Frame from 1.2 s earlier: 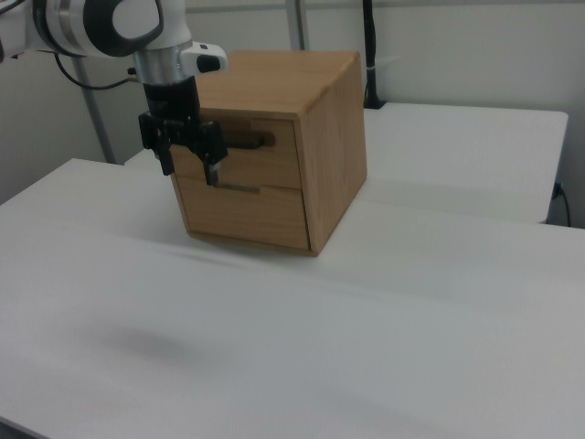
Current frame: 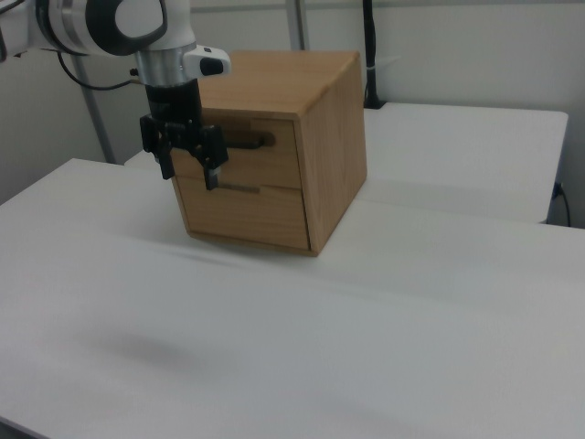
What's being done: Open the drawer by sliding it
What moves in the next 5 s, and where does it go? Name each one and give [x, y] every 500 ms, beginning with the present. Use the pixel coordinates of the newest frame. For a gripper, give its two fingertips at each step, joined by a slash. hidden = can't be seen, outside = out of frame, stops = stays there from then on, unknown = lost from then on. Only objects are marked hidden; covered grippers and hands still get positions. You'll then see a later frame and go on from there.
wooden drawer with black handle: [232, 149] [232, 149] [232, 149] [232, 149] [232, 149] [232, 149] [232, 149] [229, 153] [214, 169] [198, 184] [187, 194]
gripper: [212, 188]/[172, 179] [214, 182]/[174, 173] [224, 167]/[186, 155] [227, 151]/[208, 125] [218, 150]/[223, 119] [220, 149]/[224, 127] [216, 152]/[218, 142] [216, 150]/[218, 144] [198, 166]/[200, 159] [163, 196]/[165, 189] [145, 215]/[147, 208]

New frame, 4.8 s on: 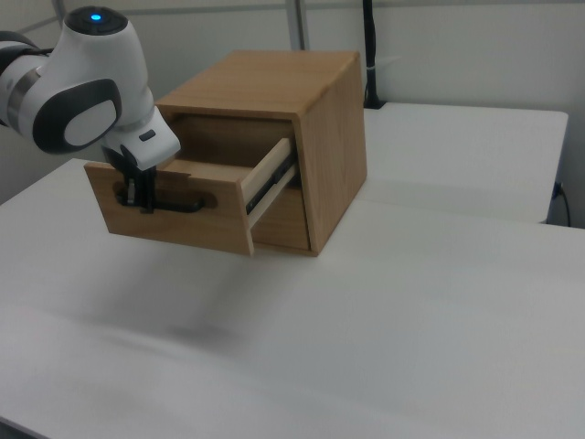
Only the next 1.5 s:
gripper: [149, 210]/[151, 203] [132, 217]/[134, 200] [122, 196]/[106, 158] [171, 169]/[129, 158]

